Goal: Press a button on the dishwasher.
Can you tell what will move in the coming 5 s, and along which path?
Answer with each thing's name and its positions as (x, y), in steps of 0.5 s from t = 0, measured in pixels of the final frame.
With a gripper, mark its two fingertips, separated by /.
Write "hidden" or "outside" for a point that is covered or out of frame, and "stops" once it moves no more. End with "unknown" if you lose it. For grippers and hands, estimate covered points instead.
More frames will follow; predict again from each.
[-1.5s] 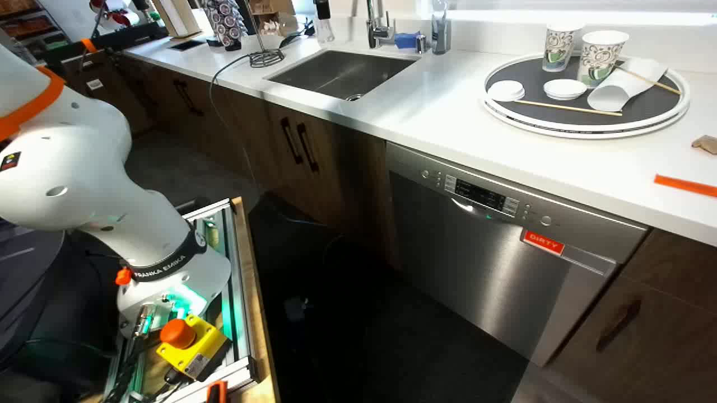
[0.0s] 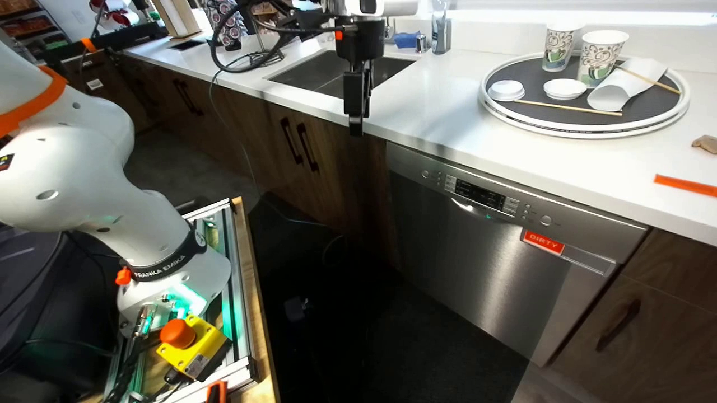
gripper: (357, 136)/(364, 119) (384, 155)/(380, 134) (387, 154)/(379, 133) (419, 174)/(393, 153) (434, 196)/(405, 171) (435, 195)/(406, 170) (449, 223)/(420, 195) (467, 240)/(435, 212) (476, 246)/(442, 219) (481, 252)/(445, 226) (493, 245)/(467, 230)

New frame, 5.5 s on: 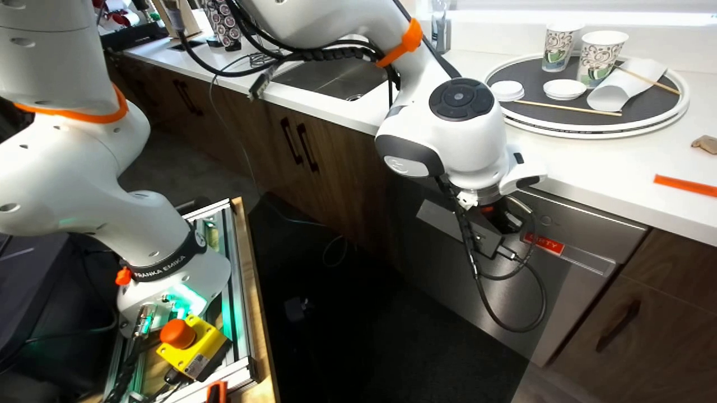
gripper: (493, 233)/(489, 231) (500, 227)/(500, 227) (507, 219)/(507, 219) (506, 214)/(506, 214) (507, 212)/(507, 212) (507, 212)/(506, 212) (506, 212)/(506, 212) (506, 212)/(506, 212) (507, 214)/(507, 214) (518, 232)/(518, 231) (523, 228)/(522, 228)

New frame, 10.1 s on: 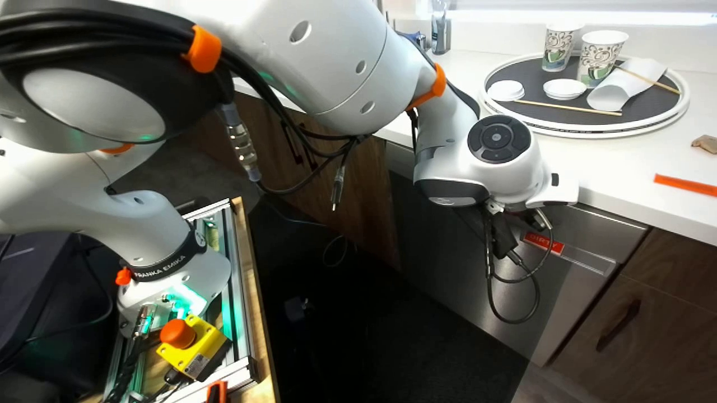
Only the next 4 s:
gripper: (524, 217)/(524, 217) (523, 217)/(523, 217) (523, 217)/(523, 217) (523, 217)/(523, 217) (524, 218)/(524, 218) (523, 233)/(523, 233) (499, 240)/(496, 238) (490, 250)/(464, 238) (487, 249)/(444, 232)

